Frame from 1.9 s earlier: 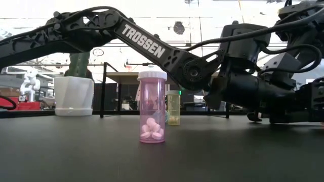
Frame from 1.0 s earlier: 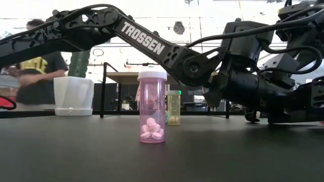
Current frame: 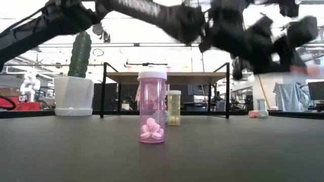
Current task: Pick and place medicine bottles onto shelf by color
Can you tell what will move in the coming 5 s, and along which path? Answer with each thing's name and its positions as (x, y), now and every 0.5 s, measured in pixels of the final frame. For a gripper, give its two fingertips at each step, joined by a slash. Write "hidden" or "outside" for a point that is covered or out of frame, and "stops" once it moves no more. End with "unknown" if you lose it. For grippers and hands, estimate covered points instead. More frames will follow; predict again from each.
red pill bottle: (306, 71) hidden hidden hidden hidden hidden hidden hidden hidden hidden (146, 0)
left gripper: (300, 70)/(307, 70) outside outside outside outside outside outside outside outside outside (149, 2)/(143, 0)

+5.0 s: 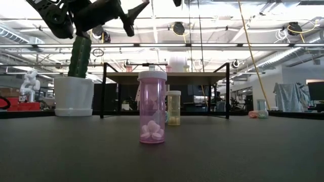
red pill bottle: (146, 0) (160, 6) (164, 11) (165, 10) (166, 7) (169, 2) hidden hidden hidden hidden hidden
left gripper: (149, 2)/(143, 0) (159, 9)/(160, 0) (166, 9)/(167, 1) (170, 12)/(172, 2) (171, 7)/(172, 2) (171, 3)/(172, 0) outside outside outside outside outside
right gripper: outside (164, 4)/(160, 0) (167, 7)/(164, 1) (167, 6)/(164, 1) (167, 6)/(164, 1) outside outside outside outside (175, 0)/(177, 0) (172, 0)/(175, 0)

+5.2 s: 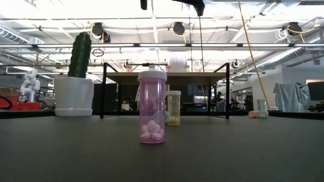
red pill bottle: hidden (145, 21) (131, 57) (126, 65) (128, 67) (128, 68) (127, 68) (127, 68) (127, 68) hidden hidden
yellow pill bottle: (174, 108) (174, 108) (174, 108) (174, 108) (174, 108) (174, 108) (174, 108) (174, 108) (174, 108) (174, 108) (192, 117)
left gripper: outside (146, 17)/(150, 14) (132, 54)/(137, 51) (128, 64)/(132, 62) (128, 66)/(133, 64) (125, 68)/(134, 64) (121, 52)/(129, 46) (120, 28)/(127, 18) (145, 41)/(157, 27) (146, 93)/(167, 86) (147, 118)/(171, 109)
right gripper: (171, 0)/(175, 0) (188, 11)/(183, 1) (190, 25)/(184, 14) (192, 27)/(185, 16) (192, 27)/(185, 16) (192, 27)/(185, 16) (191, 24)/(187, 12) (197, 12)/(198, 0) (214, 19)/(212, 1) (226, 23)/(223, 2) (229, 23)/(226, 1)

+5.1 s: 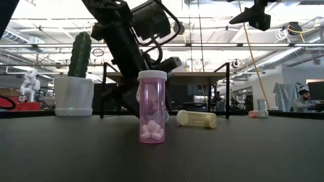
blue pill bottle: (161, 117) (156, 116) (160, 117) (164, 118) (167, 119) (166, 119) (167, 119) (163, 109) (159, 85) (164, 33) (164, 27)
left gripper: (147, 122)/(171, 112) (149, 120)/(159, 116) (147, 120)/(163, 115) (145, 120)/(166, 115) (143, 118)/(170, 111) (144, 120)/(173, 113) (148, 122)/(164, 118) (150, 112)/(162, 109) (154, 89)/(163, 85) (162, 35)/(168, 30) (164, 26)/(169, 22)
right gripper: (229, 23)/(226, 1) (229, 24)/(227, 2) (230, 32)/(227, 10) (231, 41)/(227, 18) (233, 46)/(229, 22) (237, 41)/(234, 16) (241, 36)/(241, 9) (247, 30)/(247, 4) (247, 20)/(249, 0) (228, 2)/(232, 0) (214, 5)/(217, 0)

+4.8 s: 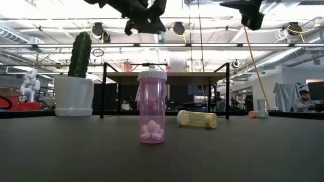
blue pill bottle: (160, 34) (170, 17) hidden hidden hidden hidden (178, 0) stops
left gripper: (160, 34)/(166, 30) (169, 15)/(173, 10) (169, 0)/(175, 0) (170, 0)/(175, 0) (170, 0)/(176, 0) (178, 0)/(179, 0) (175, 0)/(177, 0) (172, 4)/(172, 0) (173, 3)/(176, 0) (175, 3)/(179, 0) (175, 3)/(179, 0)
right gripper: (219, 5)/(223, 0) (206, 5)/(209, 0) (191, 8)/(193, 0) (186, 5)/(188, 0) (180, 1)/(183, 0) (179, 2)/(181, 0) (180, 6)/(181, 0) (180, 9)/(181, 1) stops

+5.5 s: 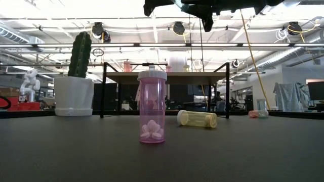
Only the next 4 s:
blue pill bottle: (179, 2) (180, 1) (180, 1) (181, 1) (181, 1) (160, 32) (150, 60) (150, 67) (151, 68)
left gripper: (175, 3)/(179, 0) (176, 2)/(179, 0) (177, 2)/(180, 0) (177, 2)/(181, 0) (178, 2)/(181, 0) (157, 31)/(160, 29) (148, 58)/(153, 56) (149, 64)/(155, 63) (149, 66)/(156, 66)
right gripper: (181, 10)/(181, 2) (181, 9)/(182, 1) (181, 8)/(183, 0) (181, 8)/(183, 0) (181, 9)/(184, 0) (189, 29)/(185, 18) (192, 35)/(186, 23) stops

